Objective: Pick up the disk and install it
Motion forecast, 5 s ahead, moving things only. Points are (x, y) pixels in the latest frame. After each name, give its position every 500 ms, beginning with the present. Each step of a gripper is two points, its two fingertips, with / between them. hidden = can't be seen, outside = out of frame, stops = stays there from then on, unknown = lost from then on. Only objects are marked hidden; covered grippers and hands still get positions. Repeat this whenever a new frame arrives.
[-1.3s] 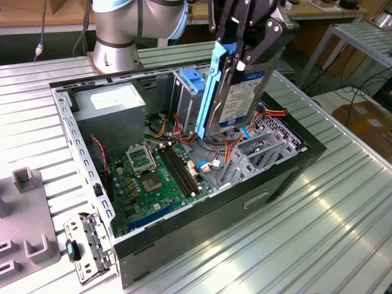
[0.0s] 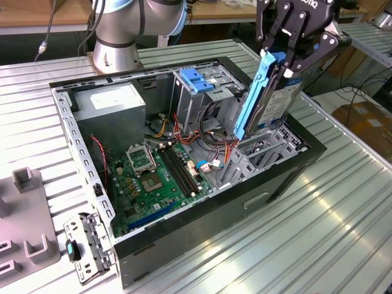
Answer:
hard drive in blue caddy: (274, 93) (276, 95) (279, 96) (281, 98) (284, 100) (283, 101) (282, 103) (281, 105) (279, 107) (278, 108) (277, 109)
gripper: (268, 76)/(280, 86) (276, 75)/(288, 85) (277, 78)/(289, 88) (277, 80)/(289, 90) (277, 84)/(289, 93) (275, 86)/(287, 96) (274, 88)/(286, 98) (272, 90)/(284, 100) (271, 92)/(283, 102) (270, 94)/(281, 104) (269, 96)/(280, 106)

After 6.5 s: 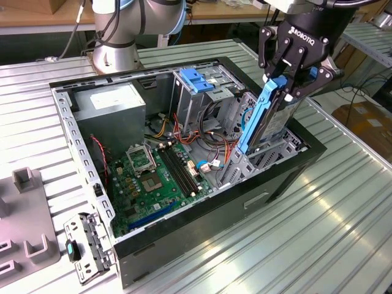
hard drive in blue caddy: (276, 111) (275, 112) (275, 113) (274, 115) (273, 117) (271, 120) (270, 123) (268, 126) (266, 129) (264, 132) (263, 135)
gripper: (268, 97)/(279, 107) (267, 98)/(279, 108) (267, 100)/(278, 110) (266, 101)/(277, 111) (265, 104)/(275, 114) (263, 107)/(273, 117) (261, 112)/(271, 121) (258, 116)/(268, 126) (257, 119)/(267, 129) (255, 123)/(265, 133) (253, 129)/(262, 138)

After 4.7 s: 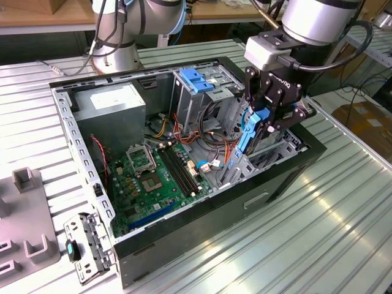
hard drive in blue caddy: (263, 134) (262, 136) (261, 138) (259, 142) (256, 148) (254, 154) stops
gripper: (254, 126)/(264, 135) (252, 130)/(261, 139) (252, 130)/(261, 140) (250, 128)/(263, 141) (250, 128)/(264, 141) (254, 132)/(259, 138) (256, 135)/(257, 135) (256, 135)/(257, 135) (256, 135)/(257, 135) (261, 133)/(262, 133) (269, 130)/(269, 130)

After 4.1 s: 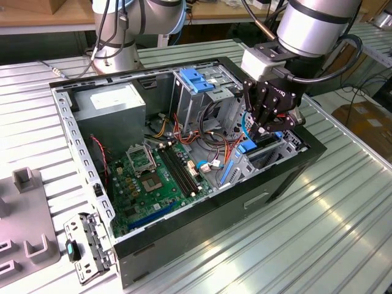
gripper: (257, 135)/(257, 135) (263, 132)/(263, 132) (270, 130)/(270, 130) (272, 128)/(272, 128) (277, 121)/(277, 121) (286, 117)/(286, 117) (291, 114)/(292, 114) stops

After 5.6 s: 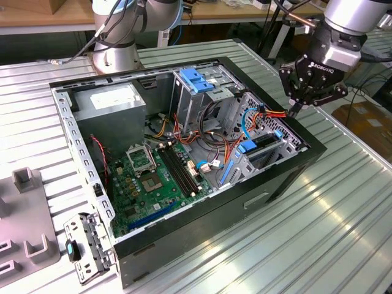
gripper: (293, 112)/(293, 112) (292, 112)/(293, 112) (288, 110)/(296, 111) (285, 107)/(295, 109) (286, 108)/(295, 110) (285, 109)/(295, 111) (284, 110)/(294, 112) (283, 110)/(293, 112) (287, 110)/(290, 110) (290, 105)/(293, 106) (289, 106)/(292, 106)

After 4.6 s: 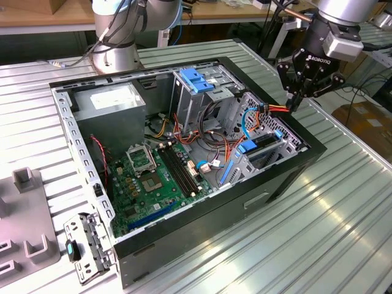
gripper: (290, 105)/(293, 106) (288, 106)/(291, 107) (286, 107)/(289, 107) (286, 107)/(289, 108) (286, 107)/(289, 108) (285, 108)/(288, 109) (284, 109)/(287, 110) (280, 110)/(283, 112) stops

